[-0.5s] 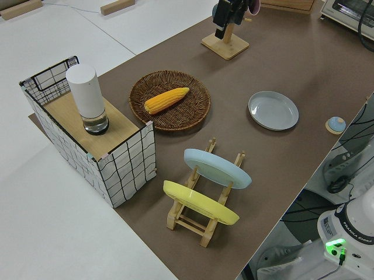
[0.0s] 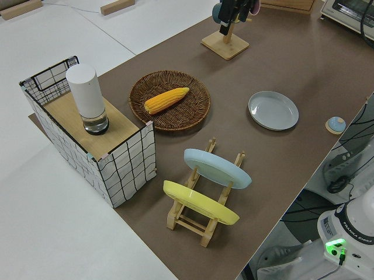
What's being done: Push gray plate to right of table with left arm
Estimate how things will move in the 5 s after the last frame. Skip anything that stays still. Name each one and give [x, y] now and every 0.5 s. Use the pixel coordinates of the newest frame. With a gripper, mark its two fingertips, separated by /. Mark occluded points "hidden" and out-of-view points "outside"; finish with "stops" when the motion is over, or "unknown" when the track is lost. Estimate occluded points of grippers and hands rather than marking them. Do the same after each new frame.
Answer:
black robot gripper: [223, 34]/[242, 21] [223, 34]/[242, 21] [223, 34]/[242, 21] [223, 37]/[241, 23] [220, 49]/[237, 36] [218, 65]/[235, 52] [216, 81]/[232, 68] [229, 102]/[243, 88] [241, 123]/[254, 108] [247, 129]/[260, 113] [254, 128]/[266, 112]

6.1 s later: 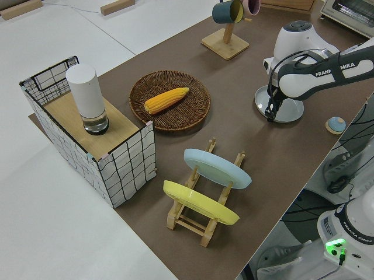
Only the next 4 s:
gray plate: [279, 104] [289, 95] [299, 86] [309, 77] [320, 66] [322, 64] [324, 62] stops
black robot gripper: [270, 121]/[280, 106] [282, 112]/[291, 98] [294, 102]/[303, 89] [306, 93]/[314, 80] [314, 80]/[323, 68] [315, 78]/[323, 66] [316, 75]/[324, 63] [294, 68]/[304, 54] [269, 60]/[280, 44]

